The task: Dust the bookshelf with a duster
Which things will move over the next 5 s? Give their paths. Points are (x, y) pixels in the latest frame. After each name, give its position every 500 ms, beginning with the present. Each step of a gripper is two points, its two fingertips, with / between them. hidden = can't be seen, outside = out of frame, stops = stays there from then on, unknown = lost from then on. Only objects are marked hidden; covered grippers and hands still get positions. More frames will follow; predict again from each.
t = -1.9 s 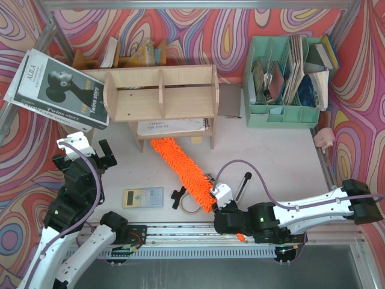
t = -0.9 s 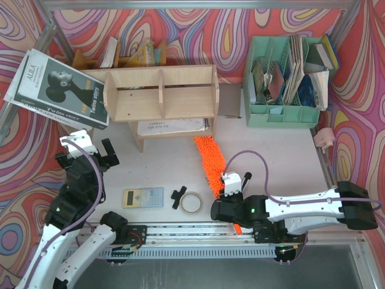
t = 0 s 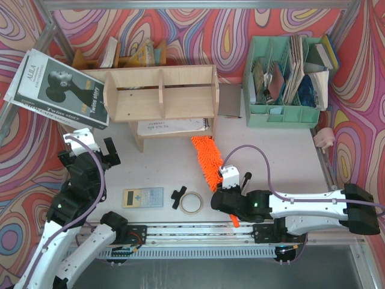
orange fluffy duster: (210, 160) (211, 159) (209, 157) (210, 158) (211, 158) (205, 158) (196, 160) (191, 162) (189, 163) (189, 164) (183, 167)
robot's right gripper: (220, 197)/(225, 196) (220, 197)/(225, 196) (220, 194)/(225, 192) (221, 197)/(226, 196) (222, 193)/(227, 192) (217, 196)/(222, 194) (206, 198)/(211, 195) (216, 196)/(221, 194) (207, 197)/(211, 194) (209, 198)/(213, 195) (206, 202)/(210, 198)

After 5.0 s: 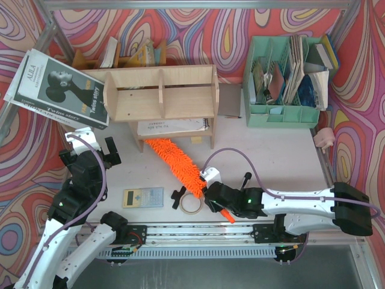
orange fluffy duster: (183, 167) (183, 167) (183, 170) (184, 167) (184, 169) (181, 164) (180, 164) (182, 163) (183, 169) (184, 172) (185, 180)
robot's right gripper: (206, 202)/(210, 198) (206, 202)/(210, 199) (209, 206)/(213, 203) (208, 202)/(212, 199) (209, 204)/(212, 201) (204, 198)/(208, 194) (205, 200)/(209, 197) (203, 196)/(207, 192) (209, 205)/(213, 201) (211, 206)/(215, 202) (213, 210)/(216, 206)

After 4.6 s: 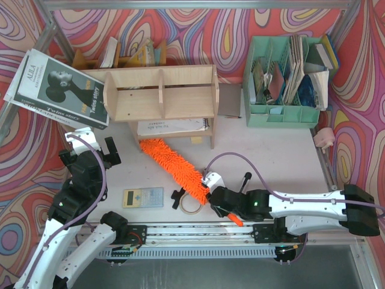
orange fluffy duster: (185, 172) (186, 182) (186, 190) (181, 189) (176, 187) (169, 185) (159, 179) (136, 168) (131, 158) (137, 154) (128, 164)
robot's left gripper: (83, 153)/(110, 146) (83, 153)/(110, 146) (81, 153)/(108, 146) (80, 154)/(107, 146) (80, 154)/(107, 146) (74, 157)/(101, 147) (67, 161)/(94, 149) (62, 164)/(89, 151) stops
robot's right gripper: (212, 207)/(215, 203) (213, 212)/(217, 207) (214, 218)/(218, 214) (207, 210)/(211, 205) (204, 211)/(208, 207) (199, 204)/(202, 200) (188, 205)/(192, 200) (166, 195)/(169, 191) (157, 186)/(161, 182) (159, 185)/(163, 181) (155, 194)/(159, 190)

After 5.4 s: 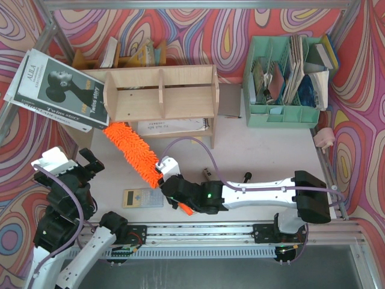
orange fluffy duster: (141, 159) (136, 161) (134, 162) (133, 163) (130, 164) (124, 166) (125, 166) (127, 166) (127, 167) (130, 175) (127, 165)
robot's right gripper: (162, 190)/(167, 187) (159, 192)/(163, 188) (159, 192)/(164, 188) (164, 190)/(169, 186) (152, 197)/(156, 192) (154, 198)/(157, 193) (153, 198)/(157, 193) (157, 198)/(161, 194) (154, 198)/(158, 194) (157, 201)/(160, 197) (154, 191)/(158, 187)

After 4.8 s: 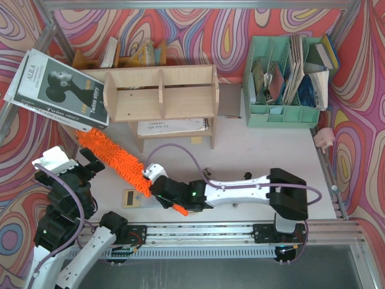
orange fluffy duster: (129, 166) (125, 163) (129, 158) (127, 160) (127, 155) (125, 152) (126, 161) (131, 167) (138, 178) (136, 171) (137, 154)
robot's right gripper: (157, 198)/(161, 194) (152, 194)/(156, 190) (155, 191)/(159, 187) (151, 188)/(155, 184) (153, 189)/(157, 186) (148, 183)/(152, 179) (152, 192)/(156, 188) (157, 196)/(161, 192) (165, 201)/(169, 197) (161, 197)/(165, 193) (152, 188)/(157, 185)

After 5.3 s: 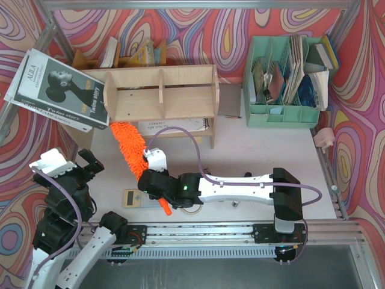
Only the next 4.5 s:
orange fluffy duster: (134, 152) (135, 155) (136, 155) (135, 156) (131, 166) (128, 177) (135, 181) (149, 182) (156, 184) (162, 170)
robot's left gripper: (63, 163)/(89, 150) (63, 163)/(90, 150) (63, 163)/(90, 150) (63, 163)/(90, 150) (63, 163)/(90, 150) (63, 163)/(90, 150) (64, 163)/(90, 150) (63, 164)/(89, 150) (59, 166)/(85, 152) (57, 169)/(82, 154)
robot's right gripper: (148, 187)/(153, 184) (147, 190)/(153, 188) (151, 193)/(156, 190) (151, 190)/(156, 188) (150, 198)/(155, 195) (151, 202)/(155, 198) (157, 204)/(161, 200) (179, 202)/(181, 197) (197, 209)/(198, 203) (203, 197)/(205, 191)

